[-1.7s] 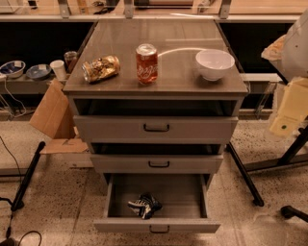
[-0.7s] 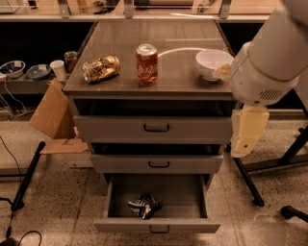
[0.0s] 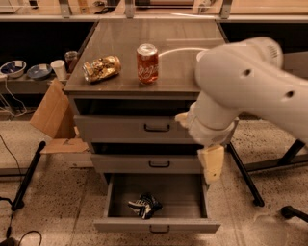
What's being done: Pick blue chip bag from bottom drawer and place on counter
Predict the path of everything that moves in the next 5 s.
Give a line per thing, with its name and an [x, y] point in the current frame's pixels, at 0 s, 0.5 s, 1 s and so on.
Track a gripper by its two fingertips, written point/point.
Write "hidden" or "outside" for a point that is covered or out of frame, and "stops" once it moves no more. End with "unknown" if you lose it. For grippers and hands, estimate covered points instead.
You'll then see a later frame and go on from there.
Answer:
robot gripper with yellow fingers: [176, 118]/[211, 182] [168, 144]/[205, 200] [160, 156]/[195, 207] [150, 160]/[183, 210] [135, 171]/[166, 220] [119, 185]/[148, 231] [109, 193]/[136, 236] [108, 195]/[134, 237] [109, 193]/[135, 235] [116, 187]/[139, 228] [124, 182]/[145, 220]

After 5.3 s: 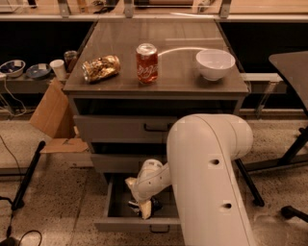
blue chip bag: [145, 206] [145, 206] [145, 206] [145, 206] [145, 206] [145, 206] [145, 206] [145, 206] [146, 208] [147, 210] [153, 212]
robot gripper with yellow fingers: [126, 180]/[145, 219] [124, 182]/[144, 218] [123, 184]/[142, 219] [124, 185]/[144, 220] [126, 187]/[145, 221] [136, 198]/[144, 215] [141, 203]/[143, 208] [141, 205]/[143, 208] [141, 206]/[144, 209] [144, 208]/[146, 212] [150, 210]/[152, 213]

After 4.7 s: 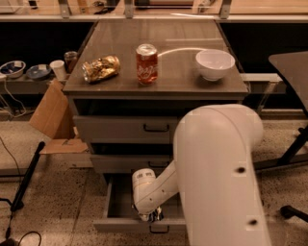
blue chip bag: [149, 211] [155, 212] [162, 212] [168, 208] [171, 196] [185, 181] [193, 175] [198, 174] [204, 159] [213, 136] [221, 111]
robot gripper with yellow fingers: [145, 209]/[148, 213] [152, 210]/[155, 213] [159, 208]/[162, 212] [165, 202]/[168, 206] [168, 189]/[171, 193] [181, 172]/[183, 177] [189, 164]/[192, 169] [193, 162]/[196, 167] [200, 145]/[203, 151] [210, 119]/[214, 127] [218, 91]/[222, 100]

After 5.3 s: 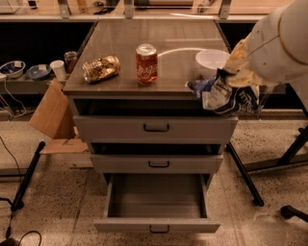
blue chip bag: [225, 94] [225, 68] [221, 49] [213, 32] [203, 20] [193, 15] [182, 23] [180, 27] [176, 24] [173, 22] [167, 19]
robot gripper with yellow fingers: [223, 72]/[228, 81] [223, 41]/[228, 52] [217, 18]/[221, 30] [207, 3]/[211, 12] [198, 0]/[201, 3] [189, 0]/[191, 0] [180, 0]/[182, 0] [178, 0]/[180, 3] [174, 0]/[177, 1] [171, 0]/[173, 0] [165, 0]/[167, 0]

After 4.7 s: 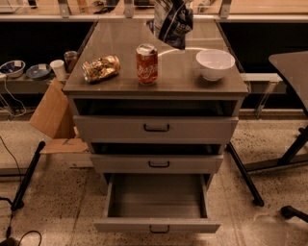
blue chip bag: [171, 21] [164, 18] [161, 19] [161, 23] [163, 26] [164, 28] [166, 30] [167, 31] [169, 32] [170, 33] [172, 34]
robot gripper with yellow fingers: [170, 0]/[172, 0] [163, 0]/[165, 0] [160, 0]/[161, 1] [160, 0]/[161, 3] [163, 0]/[164, 6] [164, 4]/[164, 9] [164, 7]/[165, 12] [166, 9]/[166, 15] [167, 10]/[167, 16] [168, 12]/[168, 17] [171, 13]/[170, 19]

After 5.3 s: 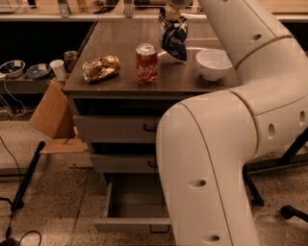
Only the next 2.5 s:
blue chip bag: [174, 35] [174, 37] [174, 39] [173, 40] [172, 41] [171, 49]
robot gripper with yellow fingers: [172, 14]/[172, 20] [173, 17]/[172, 22] [171, 20]/[170, 25] [170, 22]/[168, 28] [170, 25]/[168, 30] [174, 27]/[164, 46]

